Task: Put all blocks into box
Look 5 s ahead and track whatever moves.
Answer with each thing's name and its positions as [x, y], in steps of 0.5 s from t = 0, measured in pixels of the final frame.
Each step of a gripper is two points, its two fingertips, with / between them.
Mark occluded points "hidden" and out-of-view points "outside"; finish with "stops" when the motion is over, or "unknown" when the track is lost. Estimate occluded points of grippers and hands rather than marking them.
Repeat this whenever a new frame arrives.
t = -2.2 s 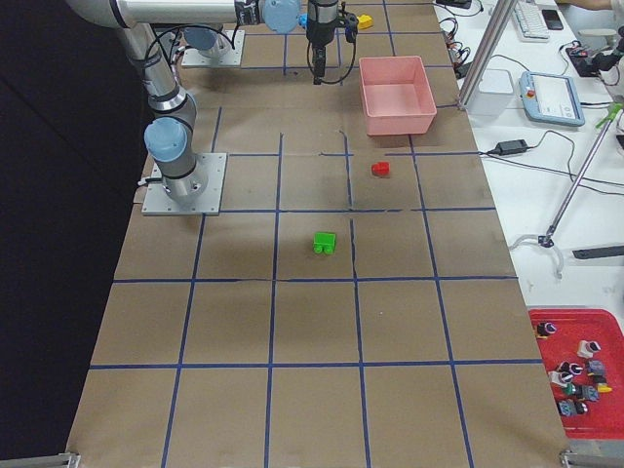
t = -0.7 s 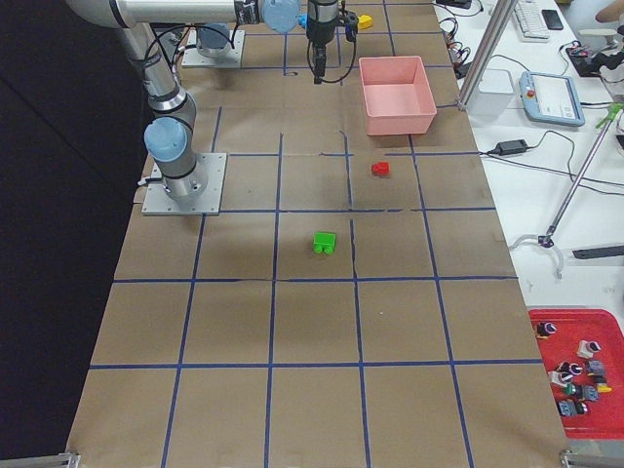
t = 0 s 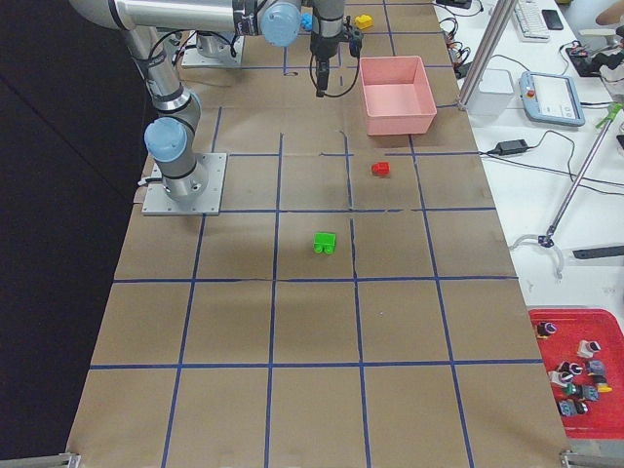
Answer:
green block: [325, 243] [325, 243] [325, 243] [325, 243] [325, 243] [325, 243] [325, 243] [327, 239] [331, 233] [343, 207] [378, 125]
blue block: [308, 21] [308, 21] [308, 21] [308, 21] [308, 21] [309, 21] [309, 21] [313, 16] [318, 7] [323, 0] hidden
robot's left gripper: outside outside outside outside [327, 13]/[311, 17] [324, 21]/[308, 25] [319, 24]/[304, 28] [318, 25]/[304, 29] [319, 22]/[309, 25] outside outside
robot's right gripper: [320, 76]/[320, 97] [321, 115]/[324, 139] [321, 176]/[323, 201] [322, 194]/[322, 220] [327, 218]/[327, 243] [326, 230]/[325, 255] [324, 232]/[323, 257] [322, 234]/[321, 258] [323, 239]/[322, 255] [342, 208]/[344, 224] [381, 120]/[391, 133]

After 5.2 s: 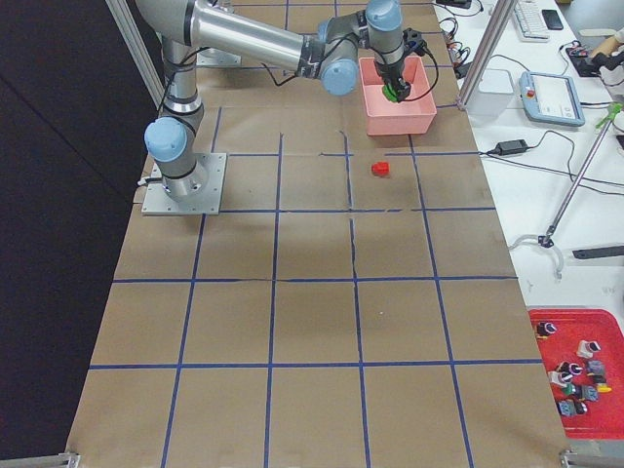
red block: [380, 169] [380, 169] [380, 169] [380, 169] [380, 169] [380, 169] [380, 169] [380, 169] [383, 164] [387, 159] [391, 146]
blue block: hidden hidden hidden hidden hidden [407, 65] [401, 78] [398, 86] stops
robot's left gripper: outside outside outside/[405, 6] [409, 26]/[413, 33] [407, 58]/[411, 67] [406, 68]/[410, 77] [402, 39]/[409, 52] outside/[404, 8] outside outside outside
robot's right gripper: [390, 90]/[401, 102] [397, 56]/[408, 67] [391, 51]/[407, 68] [389, 65]/[404, 83] [395, 101]/[410, 118] [389, 132]/[398, 149] [383, 152]/[386, 170] [380, 160]/[380, 178] [378, 165]/[377, 181] [380, 169]/[380, 176] [389, 150]/[390, 157]

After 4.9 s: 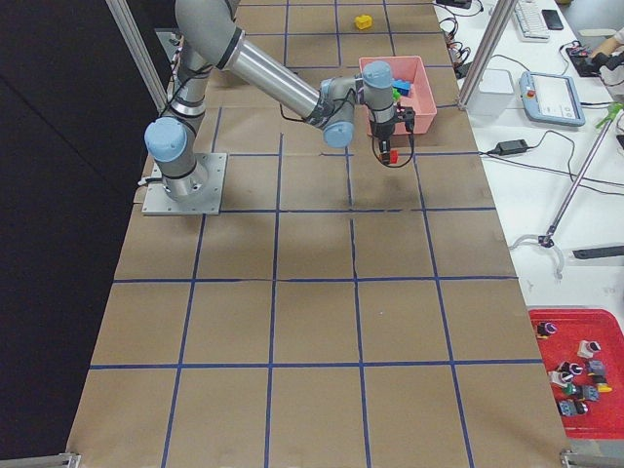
red block: [389, 156] [395, 118] [401, 80] [395, 78] [382, 96] [372, 109] hidden hidden hidden hidden hidden
yellow block: [364, 21] hidden hidden hidden hidden hidden hidden hidden hidden [409, 68] [410, 80]
robot's left gripper: outside [361, 6]/[373, 13] [359, 14]/[371, 22] [360, 20]/[371, 28] [361, 24]/[369, 29] [365, 12]/[373, 16] outside outside/[388, 2] [407, 31]/[406, 39] [411, 67]/[409, 75] [406, 62]/[403, 74]
robot's right gripper: [386, 158]/[386, 165] [399, 103]/[403, 110] [401, 67]/[407, 73] [401, 66]/[407, 72] [383, 72]/[394, 85] [380, 69]/[393, 85] [378, 50]/[391, 68] [345, 39]/[356, 57] [314, 44]/[318, 63] [306, 45]/[310, 64] [307, 46]/[311, 65]

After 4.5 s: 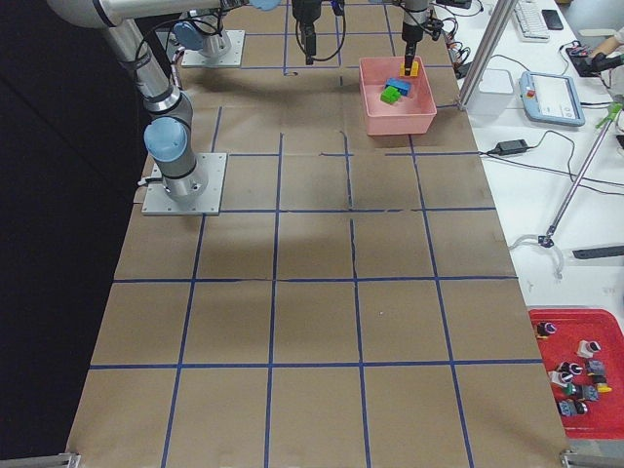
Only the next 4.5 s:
yellow block: [409, 68] [410, 81] [410, 94] stops
robot's left gripper: [410, 68]/[409, 76] [405, 60]/[403, 72] [396, 15]/[397, 28] outside/[360, 3] outside stops

